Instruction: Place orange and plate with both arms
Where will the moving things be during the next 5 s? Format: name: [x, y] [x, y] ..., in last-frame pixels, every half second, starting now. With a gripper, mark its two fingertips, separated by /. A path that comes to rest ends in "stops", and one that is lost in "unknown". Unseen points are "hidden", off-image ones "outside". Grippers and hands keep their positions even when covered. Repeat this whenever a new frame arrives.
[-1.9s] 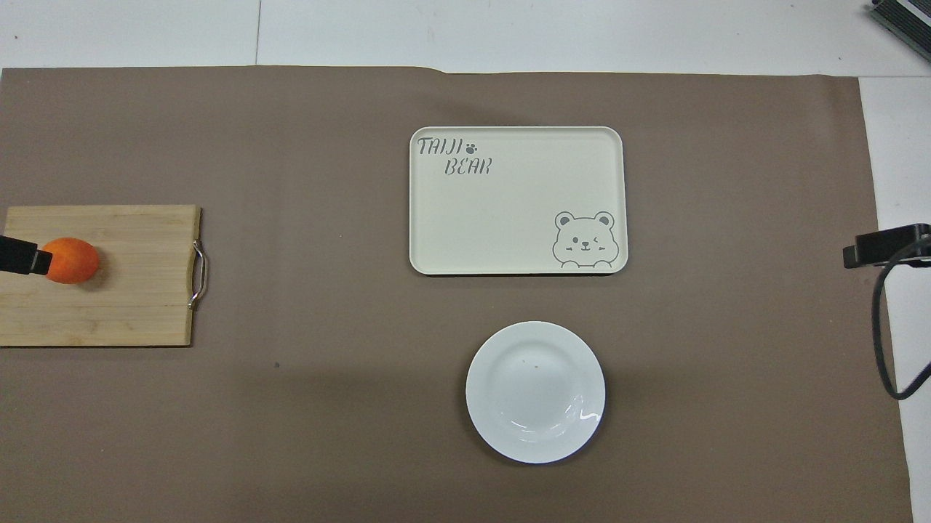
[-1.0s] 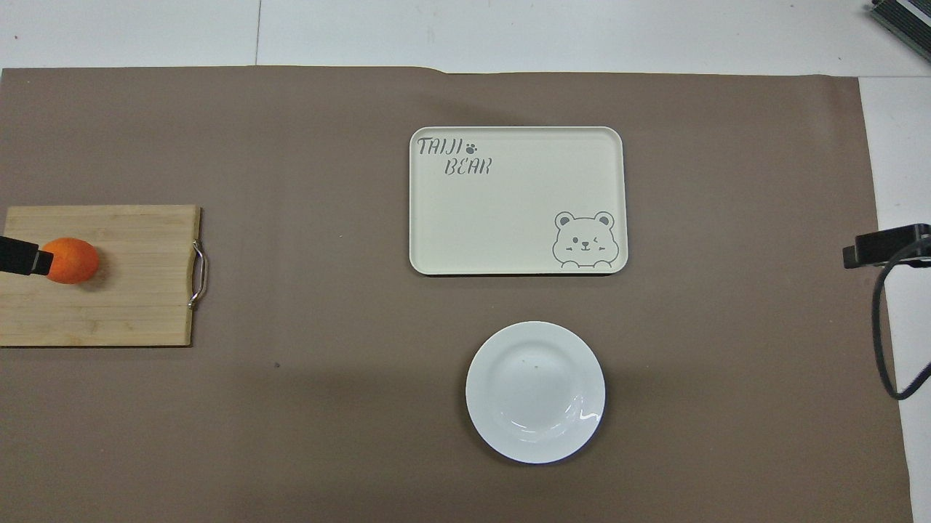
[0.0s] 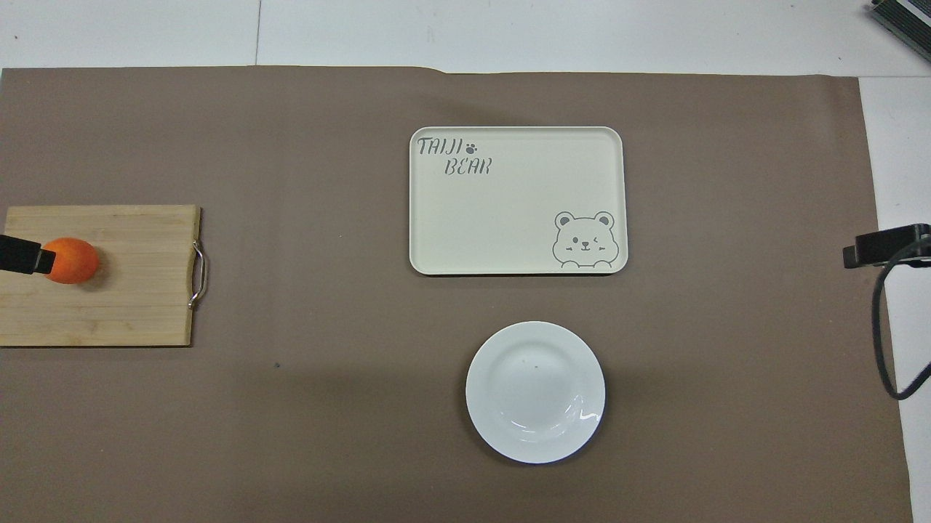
orange: [68, 260] [68, 260] [68, 260] [68, 260] [68, 260] [68, 260] [68, 260] [71, 260] [74, 257] [202, 212] [301, 235]
robot's left gripper: [43, 259]/outside [25, 242]/outside [23, 232]/outside [39, 244]/outside [57, 249]/outside [83, 251]/[27, 243] [94, 252]/[40, 245] [91, 252]/[49, 246] [98, 235]/[56, 227] [220, 204]/[176, 196] [374, 247]/[332, 240]

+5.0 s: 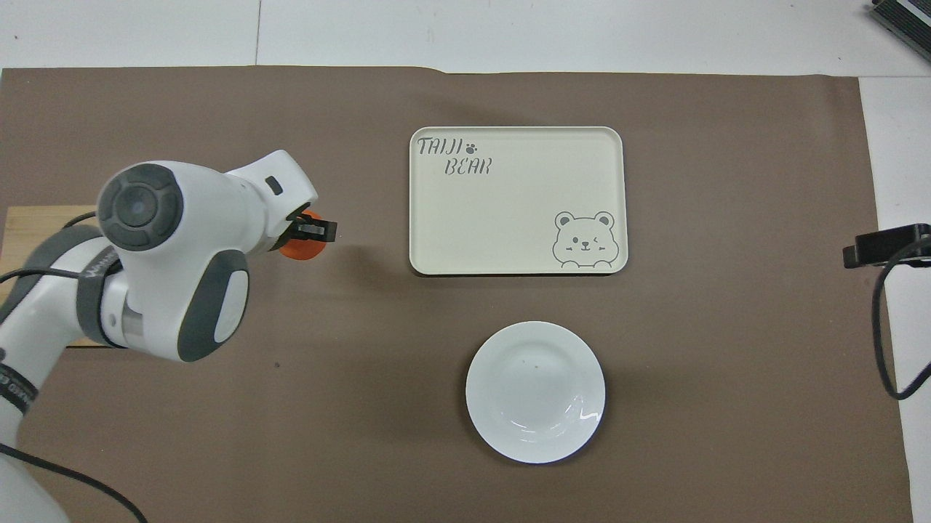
orange: [301, 235] hidden hidden hidden hidden [524, 365] stops
robot's left gripper: [374, 247]/[332, 240] [488, 298]/[446, 291] [529, 344]/[488, 332] [539, 365]/[500, 351] [546, 366]/[494, 347] [503, 333]/[448, 319] [357, 261]/[297, 248] [160, 223]/[87, 206] [111, 226]/[31, 208] [108, 253]/[29, 235] [100, 256]/[18, 238]
robot's right gripper: outside/[852, 258] outside/[852, 258] outside/[852, 258] outside/[852, 258] outside/[852, 259] outside/[850, 261] [922, 262]/[843, 272] [790, 279]/[735, 281] [673, 301]/[635, 299] [630, 325]/[601, 326] [606, 347]/[583, 350]

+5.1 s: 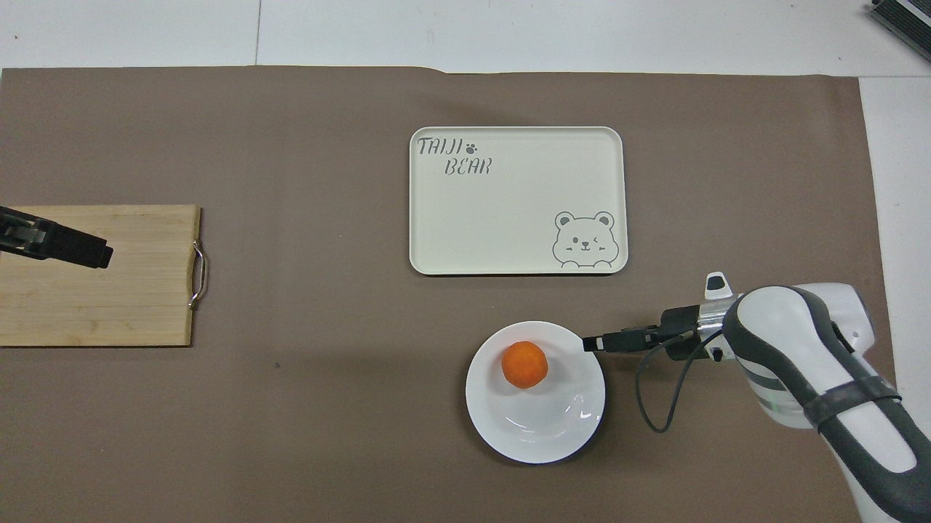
orange: [524, 365] [524, 365] [523, 364] [519, 362] [517, 357] [515, 338] [514, 309] [508, 246] [503, 217] [481, 209] [479, 199]
white plate: [535, 391] [535, 391] [535, 391] [532, 392] [531, 387] [529, 364] [526, 335] [518, 275] [515, 245] [511, 209] [509, 199]
robot's right gripper: [604, 350]/[581, 353] [596, 371]/[573, 374] [591, 379]/[570, 383] [576, 382]/[573, 382] [575, 376]/[574, 376] [574, 350]/[573, 350] [570, 303]/[569, 303] [564, 244]/[562, 243] [556, 207]/[555, 207] stops

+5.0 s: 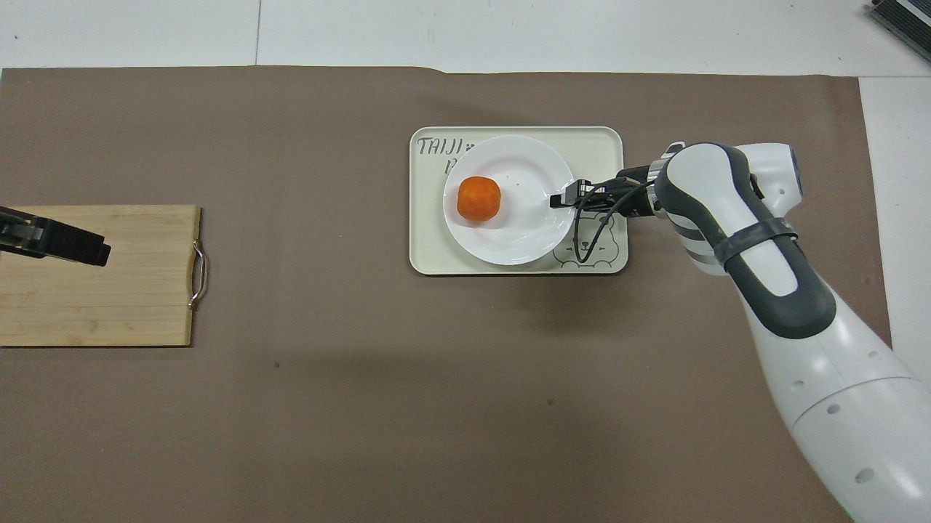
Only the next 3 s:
orange: [479, 199] [495, 171] [507, 169] stops
robot's right gripper: [555, 201]/[553, 200] [571, 199]/[550, 190] [628, 182]/[591, 183] [697, 180]/[644, 181] [776, 208]/[715, 201] [861, 241]/[793, 228] [925, 272]/[847, 259]

